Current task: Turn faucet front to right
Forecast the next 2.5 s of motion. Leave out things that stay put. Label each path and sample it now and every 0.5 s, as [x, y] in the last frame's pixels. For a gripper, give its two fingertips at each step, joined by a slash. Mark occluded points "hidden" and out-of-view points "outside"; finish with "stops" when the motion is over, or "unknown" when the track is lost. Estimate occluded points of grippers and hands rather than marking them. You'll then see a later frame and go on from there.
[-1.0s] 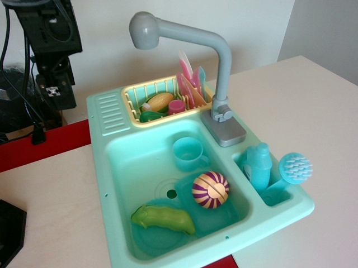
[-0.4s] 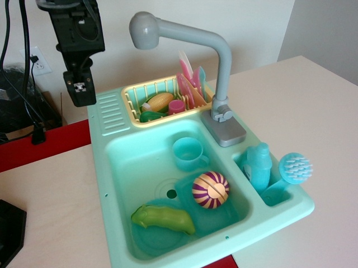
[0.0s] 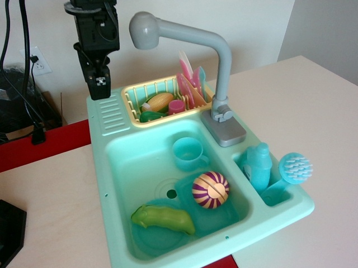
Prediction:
grey toy faucet: [191, 49] [191, 51] [190, 53] [192, 55] [196, 56] [199, 57]
black robot gripper: [101, 99]/[97, 93] [117, 104]/[114, 98] [134, 109]/[131, 102] [139, 113]/[136, 105] [137, 115]/[134, 107] [135, 117]/[131, 109]

